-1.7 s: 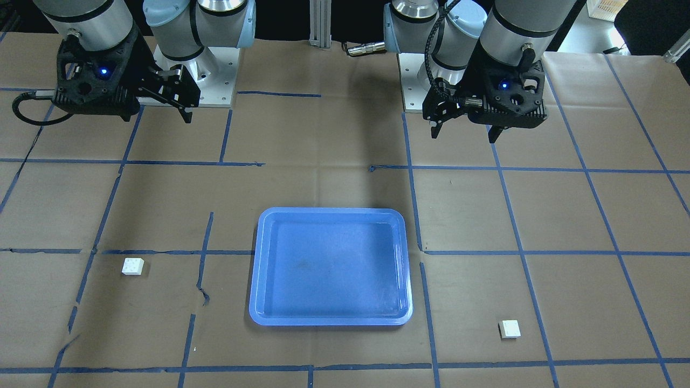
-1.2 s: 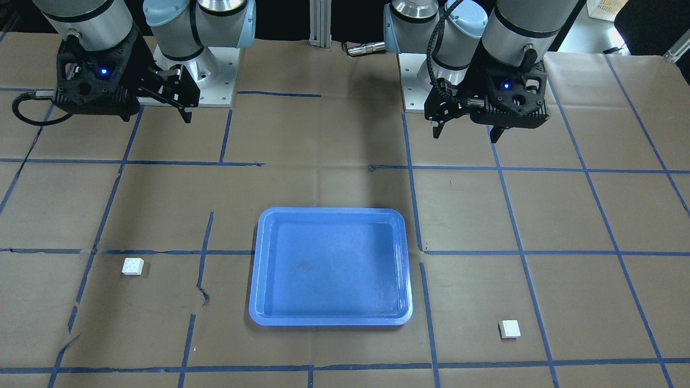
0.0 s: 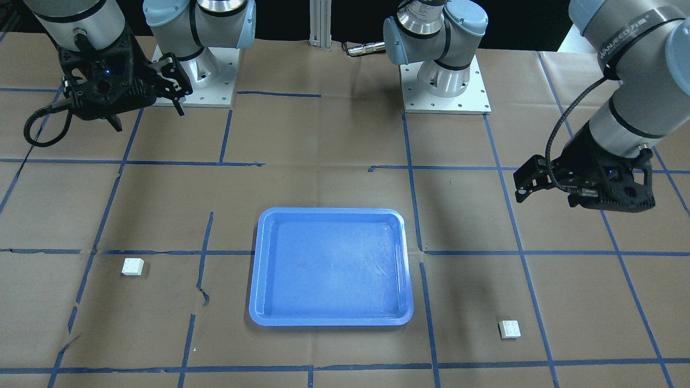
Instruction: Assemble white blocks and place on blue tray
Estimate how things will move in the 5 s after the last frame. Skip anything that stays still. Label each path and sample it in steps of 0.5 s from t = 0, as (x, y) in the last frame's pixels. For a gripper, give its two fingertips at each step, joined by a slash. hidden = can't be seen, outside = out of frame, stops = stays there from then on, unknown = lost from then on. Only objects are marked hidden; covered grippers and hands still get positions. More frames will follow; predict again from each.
white block: (509, 329) (509, 329) (509, 329) (509, 329) (508, 328) (506, 328) (504, 327) (470, 313) (426, 294) (381, 275) (355, 263)
robot's left gripper: (565, 202)/(517, 198) (560, 260)/(515, 256) (543, 303)/(501, 299) (533, 322)/(493, 318) (522, 326)/(494, 323) (516, 327)/(501, 326) (518, 325)/(502, 321) (468, 315)/(452, 307) (424, 288)/(409, 278) (384, 277)/(374, 264) (349, 260)/(347, 245)
robot's right gripper: (180, 113)/(123, 127) (141, 120)/(94, 154) (101, 146)/(72, 191) (91, 190)/(73, 233) (114, 232)/(101, 272) (126, 240)/(116, 279) (131, 242)/(122, 280) (137, 248)/(129, 279) (137, 256)/(132, 274) (132, 260)/(128, 274) (125, 256)/(120, 271)

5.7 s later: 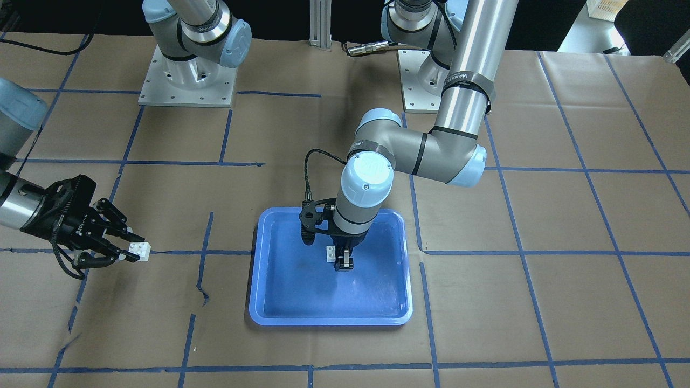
white block: (139, 251) (161, 249) (202, 250) (257, 252) (303, 254) (309, 255) (314, 255) (317, 255) stops
robot's left gripper: (337, 263)/(336, 245) (343, 262)/(341, 225) (385, 206)/(378, 165) (426, 156)/(406, 116) (465, 138)/(421, 112) (481, 133)/(429, 123) (489, 127)/(436, 123) stops
robot's right gripper: (142, 244)/(138, 259) (159, 241)/(156, 256) (204, 243)/(202, 258) (270, 245)/(268, 259) (307, 248)/(305, 262) (315, 249)/(313, 262) (319, 247)/(318, 261) stops

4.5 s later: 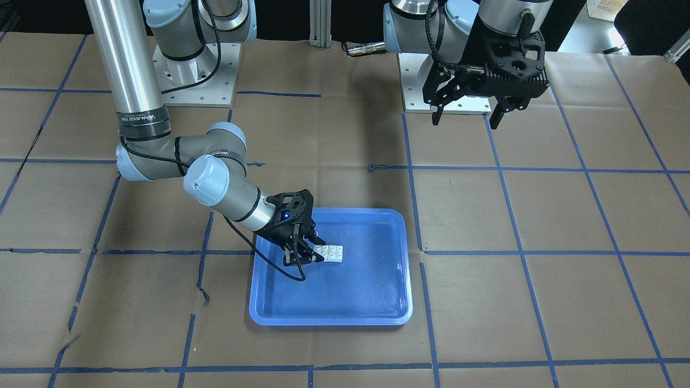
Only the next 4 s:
robot's right gripper: (324, 245)/(322, 259) (324, 245)/(322, 259) (324, 244)/(323, 260) (325, 242)/(322, 262) (320, 235)/(312, 271) (281, 219)/(261, 256) (234, 195)/(197, 221) (199, 154)/(149, 164) (200, 122)/(147, 123)

